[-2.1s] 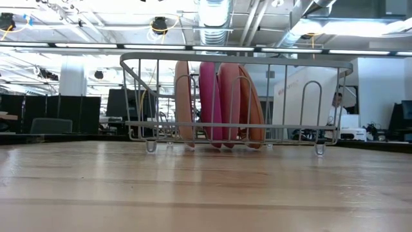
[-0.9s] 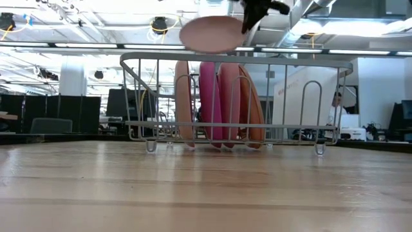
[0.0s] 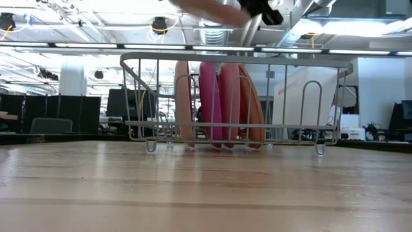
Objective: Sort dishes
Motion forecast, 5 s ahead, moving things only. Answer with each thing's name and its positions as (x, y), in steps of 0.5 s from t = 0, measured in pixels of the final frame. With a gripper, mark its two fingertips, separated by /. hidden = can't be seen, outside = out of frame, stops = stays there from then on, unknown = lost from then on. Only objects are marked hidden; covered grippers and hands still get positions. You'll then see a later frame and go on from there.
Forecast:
pale pink plate: (209, 9) hidden hidden hidden hidden hidden hidden hidden hidden (232, 7) (232, 9)
robot's right gripper: (238, 26)/(238, 26) outside outside outside outside outside outside outside outside (261, 14)/(261, 14) (262, 14)/(263, 14)

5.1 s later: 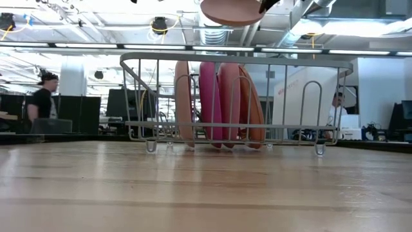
pale pink plate: (232, 10) (230, 7) (229, 5) (230, 5) (228, 6) (217, 3) (183, 0) hidden hidden hidden (193, 0)
robot's left gripper: outside (183, 3)/outside (196, 9)/outside (199, 13)/(205, 6) (199, 12)/(199, 11) (191, 4)/(191, 4) outside outside outside outside outside
robot's right gripper: (262, 14)/(262, 14) (258, 12)/(259, 12) (256, 10)/(257, 10) (257, 10)/(257, 10) (255, 9)/(257, 10) outside outside outside outside outside outside

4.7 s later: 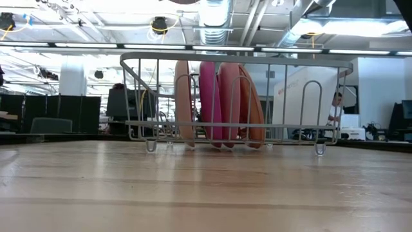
pale pink plate: (184, 0) (199, 0) hidden (196, 0) (196, 0) (192, 0) (183, 3) (180, 6) hidden hidden hidden
robot's left gripper: outside outside (116, 7)/(122, 2) (120, 46)/(129, 40) (153, 22)/(161, 10) outside outside outside outside outside outside

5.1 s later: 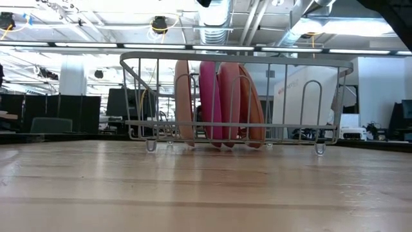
pale pink plate: hidden (183, 0) (173, 0) (172, 11) (175, 10) (177, 9) (179, 10) (181, 14) (179, 15) stops
robot's right gripper: outside outside outside (192, 4)/(192, 4) (190, 1)/(190, 1) (190, 2)/(191, 2) outside outside outside (205, 2)/(210, 7) (199, 10)/(201, 11)

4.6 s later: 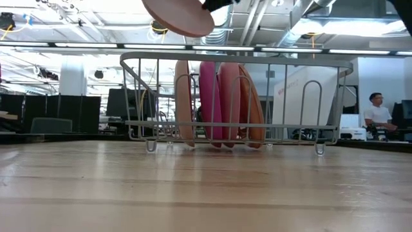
pale pink plate: (178, 12) (178, 15) (180, 18) (189, 16) (195, 0) hidden hidden hidden hidden hidden hidden
robot's left gripper: outside outside (144, 0)/outside outside outside outside outside outside outside outside outside
robot's right gripper: (204, 8)/(208, 11) (199, 9)/(201, 10) (200, 8)/(200, 8) (201, 1)/(201, 1) outside outside outside outside outside outside outside

